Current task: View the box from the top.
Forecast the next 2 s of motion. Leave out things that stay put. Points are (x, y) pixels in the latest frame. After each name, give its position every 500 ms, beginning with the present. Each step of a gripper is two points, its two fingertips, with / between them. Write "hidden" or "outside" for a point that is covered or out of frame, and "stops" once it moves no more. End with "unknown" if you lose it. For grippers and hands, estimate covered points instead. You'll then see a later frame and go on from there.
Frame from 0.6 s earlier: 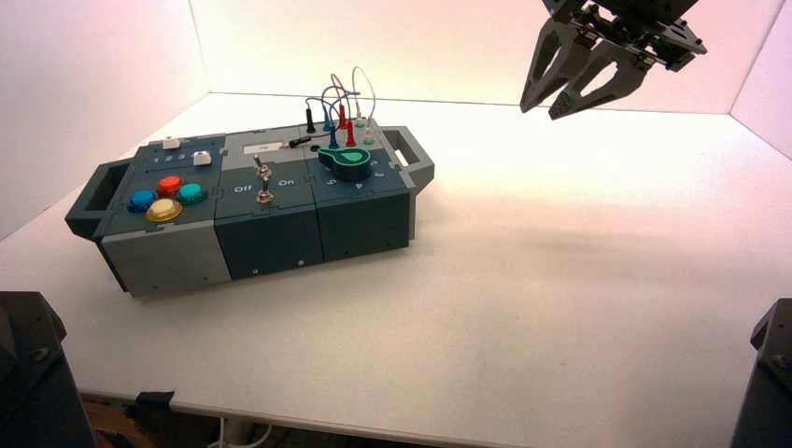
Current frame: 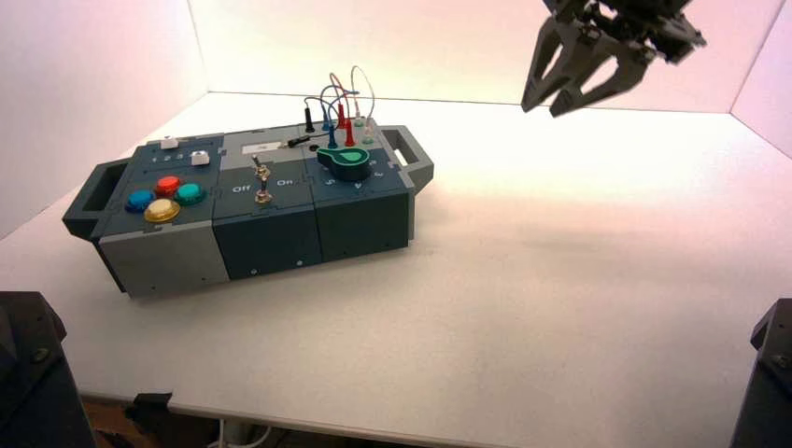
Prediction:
robot's left gripper: outside outside outside outside/(72, 26) outside/(79, 35)
robot's right gripper: (516, 92)/(576, 108) outside (289, 16)/outside outside outside

